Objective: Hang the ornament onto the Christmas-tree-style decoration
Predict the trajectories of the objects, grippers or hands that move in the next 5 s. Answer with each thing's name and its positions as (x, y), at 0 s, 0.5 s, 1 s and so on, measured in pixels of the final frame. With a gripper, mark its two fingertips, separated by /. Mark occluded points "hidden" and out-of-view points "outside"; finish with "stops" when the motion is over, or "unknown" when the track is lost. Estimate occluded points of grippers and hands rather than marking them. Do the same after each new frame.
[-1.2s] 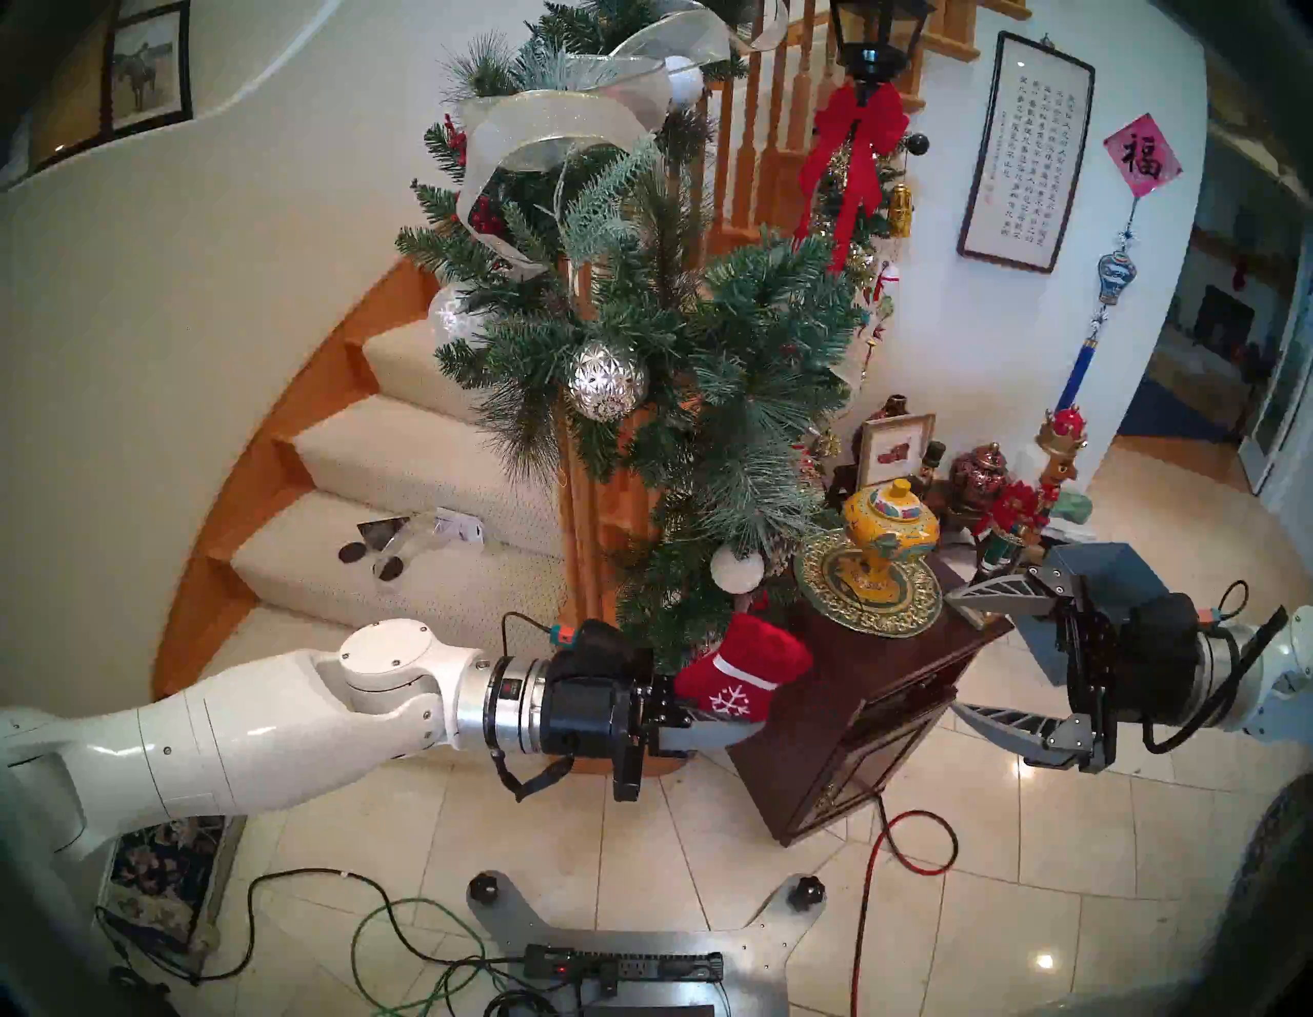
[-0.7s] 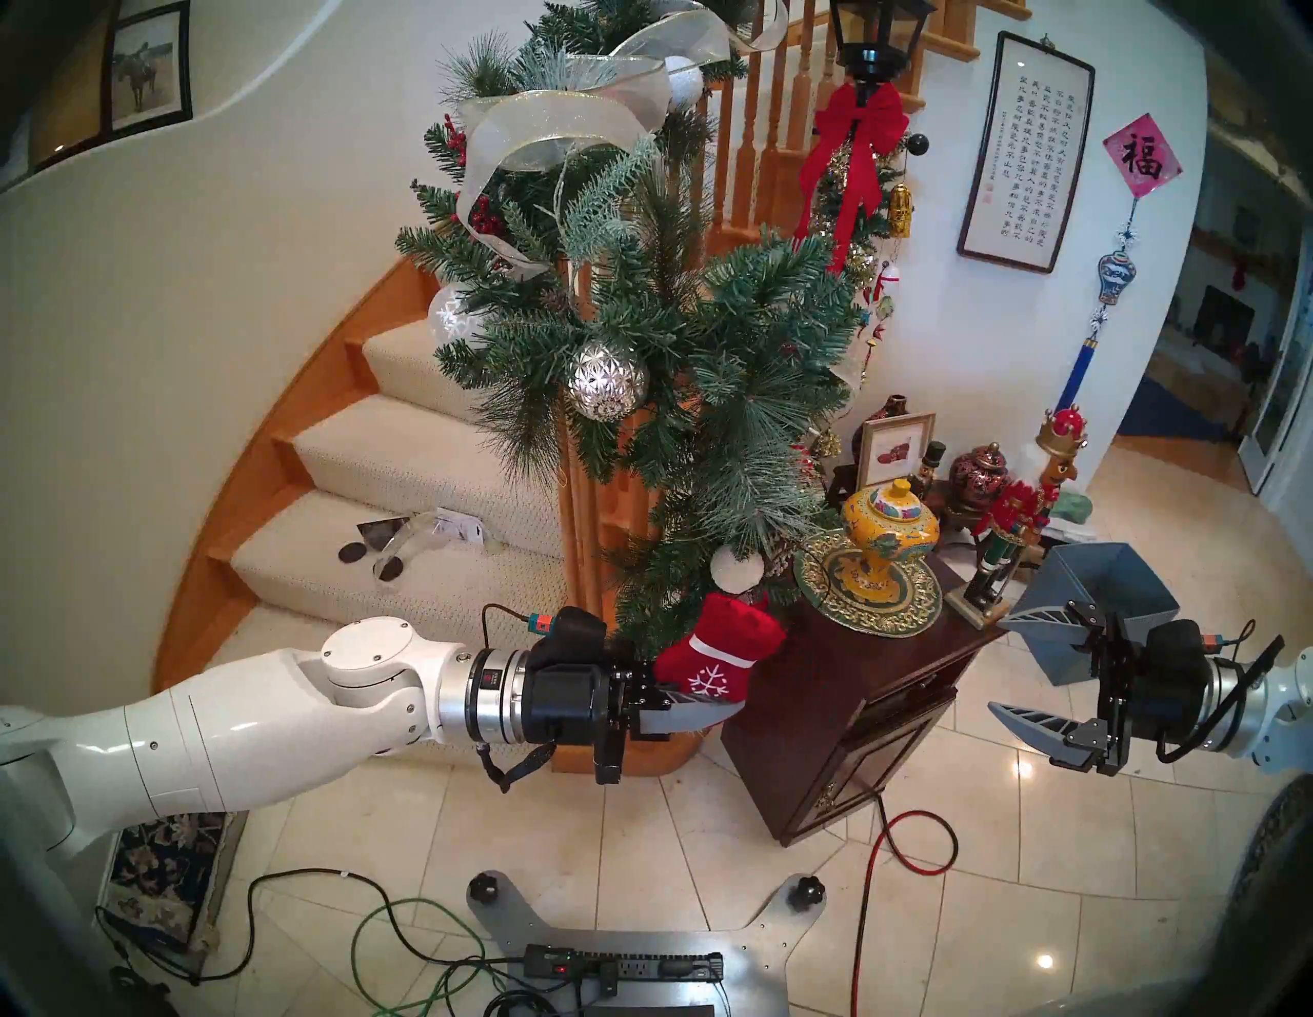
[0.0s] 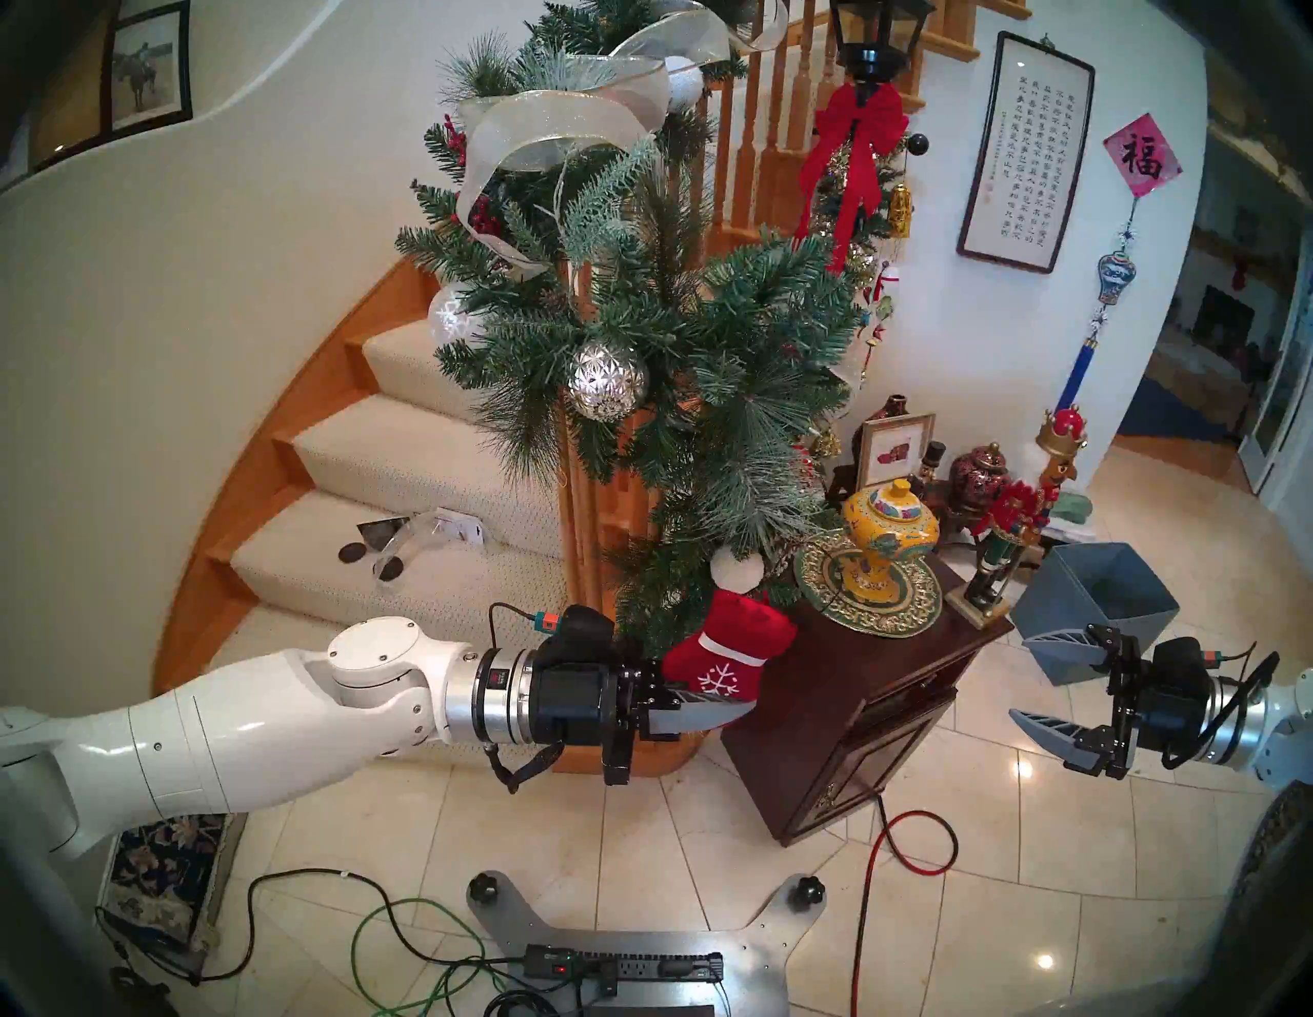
red stocking ornament: (728, 650) (739, 645) (749, 641) (761, 638) (762, 614) (748, 578) (723, 534) (693, 480) (704, 453) (722, 439) (728, 419)
robot's left gripper: (699, 692)/(699, 696) (708, 688)/(708, 691) (718, 684)/(719, 687) (730, 684)/(731, 688) (738, 666)/(739, 670) (721, 627)/(722, 630) (693, 584)/(694, 586) (675, 532)/(676, 533) (690, 509)/(691, 510) (710, 499)/(711, 500) (718, 478)/(720, 479)

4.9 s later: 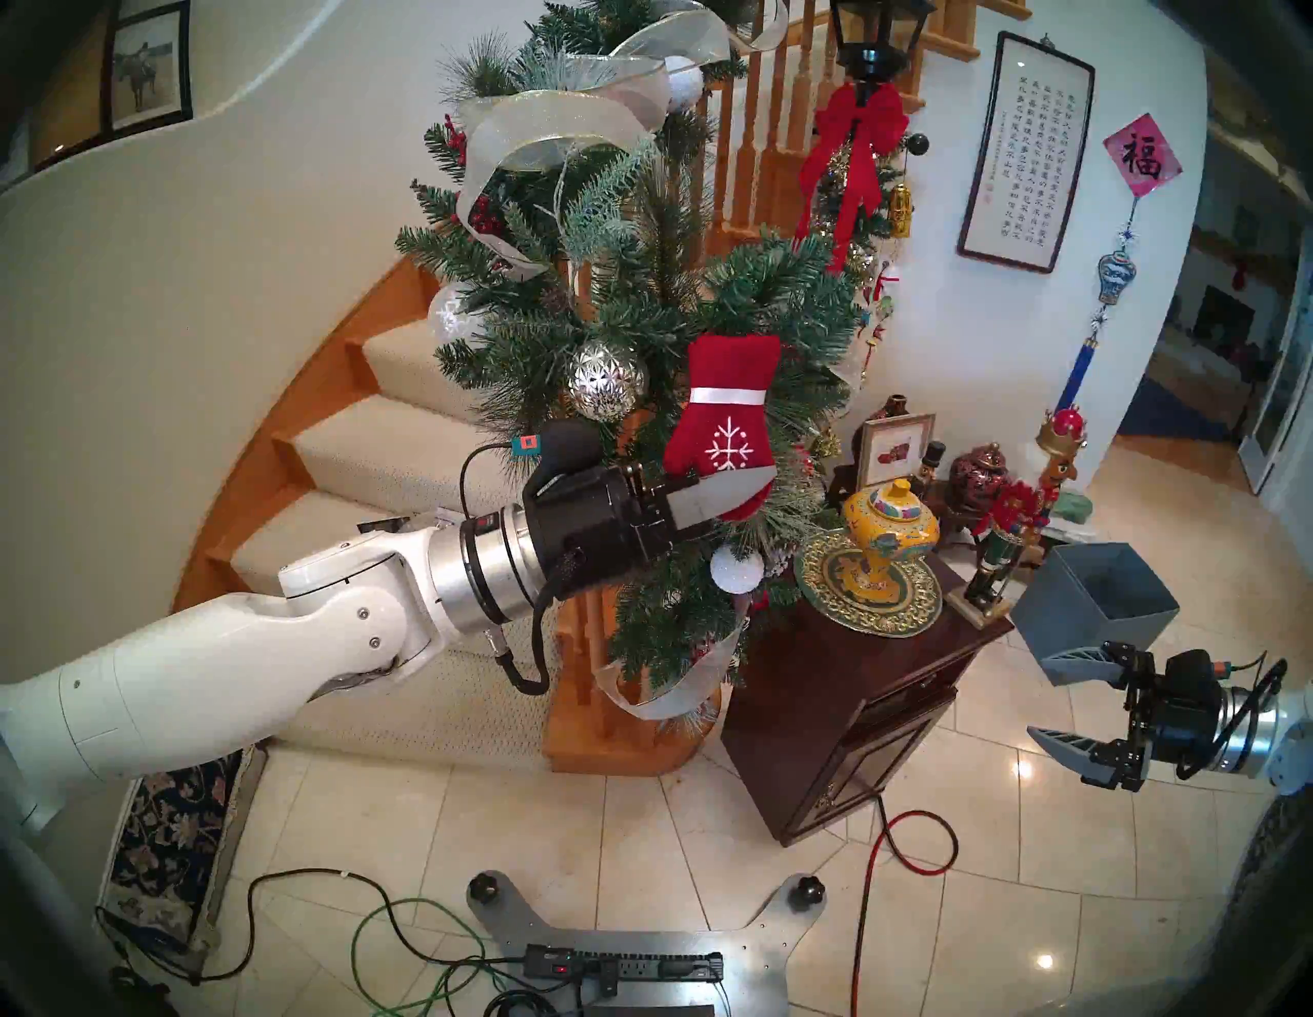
red stocking ornament: (724, 422) (743, 404) (759, 381) (753, 374) (758, 382) (755, 407) (743, 423) stops
robot's left gripper: (716, 483)/(717, 484) (734, 465)/(736, 466) (750, 439)/(752, 438) (746, 422)/(748, 421) (758, 433)/(760, 431) (749, 460)/(751, 459) (727, 480)/(754, 476) (719, 484)/(766, 493) (687, 526)/(738, 562) (618, 582)/(664, 621) (597, 620)/(639, 673)

